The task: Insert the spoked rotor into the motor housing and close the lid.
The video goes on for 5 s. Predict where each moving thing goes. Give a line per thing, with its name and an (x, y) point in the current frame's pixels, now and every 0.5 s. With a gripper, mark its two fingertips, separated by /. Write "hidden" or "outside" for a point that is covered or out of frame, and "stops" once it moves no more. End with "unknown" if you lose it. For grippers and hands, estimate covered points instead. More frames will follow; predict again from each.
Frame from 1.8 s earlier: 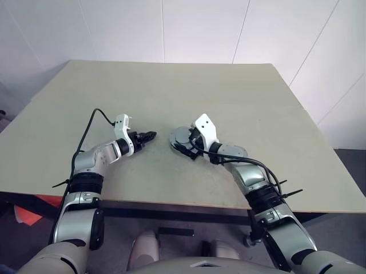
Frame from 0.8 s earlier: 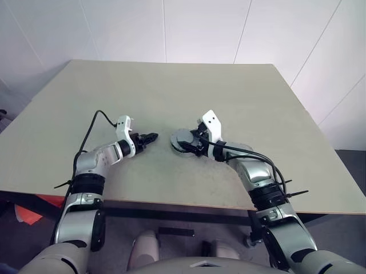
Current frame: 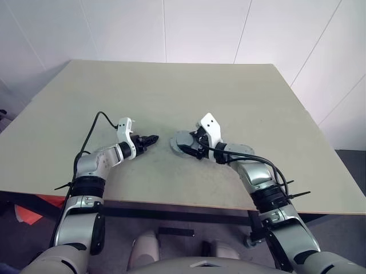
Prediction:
left gripper: (159, 136)/(157, 140) (160, 137)/(157, 140) (160, 138)/(158, 142) (160, 139)/(158, 142) (160, 139)/(158, 143) (160, 139)/(158, 143) (160, 139)/(158, 142) (161, 138)/(158, 142) (161, 138)/(158, 142) (161, 138)/(159, 142) (171, 136)/(168, 140)

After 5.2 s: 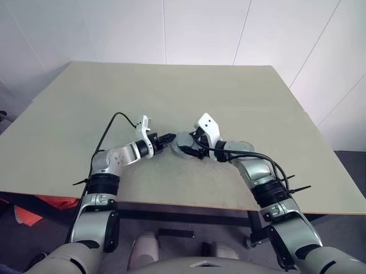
gray round lid: (184, 142) (185, 143) (185, 142) (186, 142) (185, 141) (185, 141) (186, 132) (188, 118) (190, 104) (182, 99) (179, 99)
gray motor housing: (184, 146) (185, 146) (185, 146) (186, 146) (185, 145) (184, 144) (185, 135) (187, 121) (189, 108) (182, 103) (179, 103)
left gripper: (177, 135)/(174, 139) (178, 138)/(174, 142) (175, 139)/(173, 143) (176, 139)/(173, 143) (175, 139)/(172, 143) (173, 139)/(171, 143) (169, 133)/(167, 138) (164, 123)/(163, 128) (158, 113)/(158, 119) (162, 93)/(168, 108) (170, 88)/(175, 107)
right gripper: (178, 146)/(189, 134) (178, 147)/(190, 134) (185, 130)/(199, 122) (197, 124)/(206, 135) (188, 134)/(198, 144) (181, 141)/(190, 149) (183, 131)/(190, 141) (187, 116)/(190, 128) (191, 101)/(190, 115) (184, 96)/(184, 110) (180, 96)/(181, 111)

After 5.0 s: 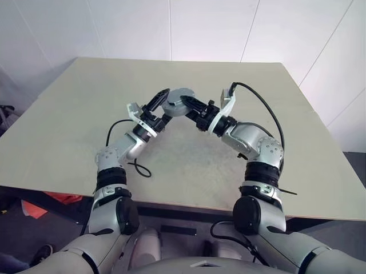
gray round lid: (179, 99) (182, 98) (178, 100) (172, 103) (149, 108) (120, 120) (117, 121) (123, 119) (120, 120) (116, 122) (114, 123)
gray motor housing: (179, 103) (182, 102) (178, 104) (172, 107) (149, 111) (120, 123) (117, 124) (123, 122) (120, 124) (116, 125) (114, 126)
left gripper: (170, 88)/(175, 107) (174, 94)/(178, 107) (171, 95)/(173, 108) (165, 98)/(167, 110) (143, 102)/(145, 113) (109, 110)/(112, 122) (99, 109)/(98, 118) (166, 123)/(151, 114) (171, 132)/(157, 120) (176, 140)/(162, 126) (178, 145)/(165, 131)
right gripper: (180, 96)/(181, 111) (182, 96)/(184, 111) (183, 95)/(185, 109) (183, 94)/(187, 108) (183, 97)/(190, 111) (182, 100)/(189, 114) (189, 107)/(198, 115) (219, 129)/(234, 118) (218, 132)/(232, 121) (216, 136)/(230, 123) (215, 137)/(228, 124)

